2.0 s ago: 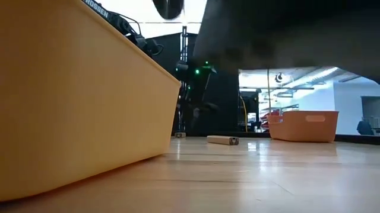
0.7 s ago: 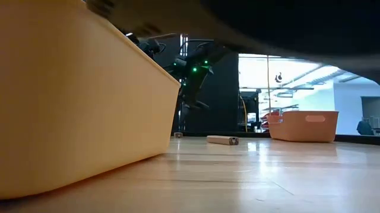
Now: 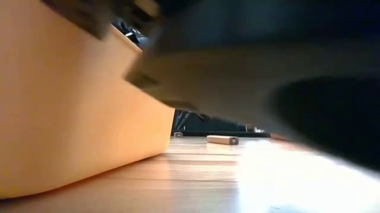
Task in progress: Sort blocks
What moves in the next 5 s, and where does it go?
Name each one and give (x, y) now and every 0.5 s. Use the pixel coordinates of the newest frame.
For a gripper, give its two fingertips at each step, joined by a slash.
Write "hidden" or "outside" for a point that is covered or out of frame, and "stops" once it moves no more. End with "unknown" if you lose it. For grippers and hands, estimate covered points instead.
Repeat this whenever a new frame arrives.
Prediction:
wooden block: (178, 135) (178, 135) (178, 135) (188, 135) (204, 136) (220, 136) (227, 136) (227, 136) (227, 132) (222, 118) (199, 66)
left gripper: outside outside outside outside outside (142, 112)/(152, 111) (144, 112)/(153, 110) (145, 111)/(155, 109) (144, 104)/(153, 101) (138, 94)/(147, 90) (125, 74)/(131, 68)
right gripper: (170, 132)/(176, 133) outside (172, 134)/(183, 134) (182, 131)/(193, 131) (199, 128)/(211, 128) (216, 124)/(228, 124) (223, 127)/(235, 127) (224, 133)/(236, 134) (227, 131)/(235, 131) (226, 120)/(230, 119) (205, 70)/(208, 68)

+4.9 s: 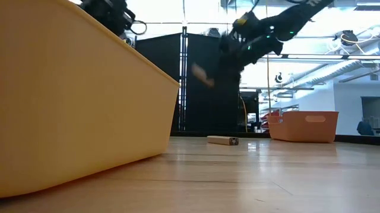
wooden block: (202, 75) (189, 36) (190, 30) (182, 28) (176, 27) (174, 30) (172, 33) (171, 31) (157, 40) hidden hidden
left gripper: (122, 77)/(128, 71) (138, 64)/(143, 56) (159, 53)/(161, 41) (167, 42)/(167, 28) (174, 34)/(172, 17) (173, 36)/(173, 21) (172, 38)/(174, 25) (173, 30)/(176, 24) (159, 39)/(161, 35) (132, 61)/(136, 58) (106, 84)/(112, 83)
right gripper: (209, 80)/(212, 78) (192, 38)/(195, 37) (191, 33)/(194, 34) (182, 31)/(185, 32) (175, 30)/(177, 31) (173, 33)/(175, 34) (170, 36)/(173, 37) (169, 33)/(172, 35) (176, 39)/(181, 38) (181, 49)/(188, 53) (183, 57)/(191, 75)

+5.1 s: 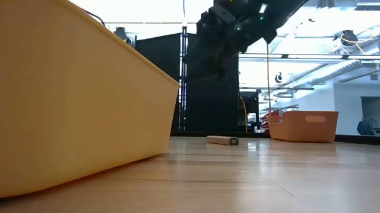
left gripper: (101, 89)/(107, 88) (96, 72)/(104, 71) (92, 59)/(101, 58) outside outside outside outside outside outside outside outside
right gripper: (183, 59)/(191, 80) (187, 48)/(200, 72) (189, 38)/(208, 65) (188, 39)/(205, 56) (189, 42)/(201, 23) (191, 46)/(202, 3) (197, 57)/(205, 20) (208, 73)/(217, 45) (216, 82)/(225, 56) (223, 88)/(232, 66) (240, 87)/(247, 76)

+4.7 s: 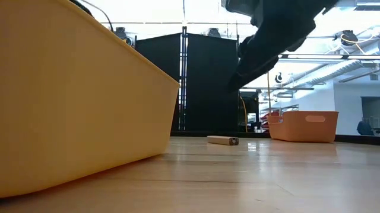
wooden block: (223, 140) (223, 140) (223, 140) (223, 140) (223, 140) (220, 131) (211, 86) (167, 63) hidden hidden hidden
left gripper: outside outside (132, 105)/(143, 103) (179, 124)/(190, 122) (216, 140)/(226, 138) (210, 134)/(219, 131) (201, 86)/(207, 83) (137, 69)/(142, 67) (94, 78)/(102, 77) (78, 82)/(91, 81) (96, 79)/(111, 78)
right gripper: (227, 91)/(237, 72) (248, 85)/(253, 79) (261, 75)/(265, 76) (265, 58)/(268, 61) (267, 45)/(271, 48) (266, 45)/(270, 47) (265, 46)/(268, 49) (261, 52)/(264, 55) (258, 58)/(262, 60) (257, 59)/(261, 61) (250, 53)/(253, 55)

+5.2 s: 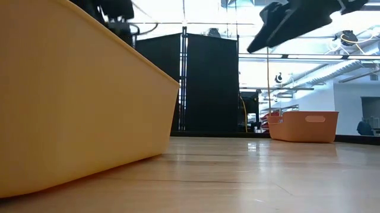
yellow plastic bin: (72, 96) (72, 96) (72, 96) (75, 98) (76, 98) (95, 100) (100, 101) (106, 101) (112, 101) stops
left gripper: (107, 77)/(122, 76) (89, 89)/(107, 88) (77, 104)/(98, 101) outside outside outside outside outside outside outside outside
right gripper: (246, 50)/(249, 53) (233, 30)/(235, 32) (224, 5)/(232, 12) outside outside outside outside outside outside outside (288, 63)/(290, 66)

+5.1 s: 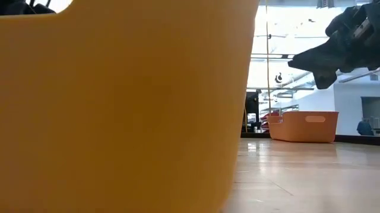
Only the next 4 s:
right gripper: (288, 63)/(290, 66) (295, 62)/(297, 65) (296, 56)/(297, 59) stops

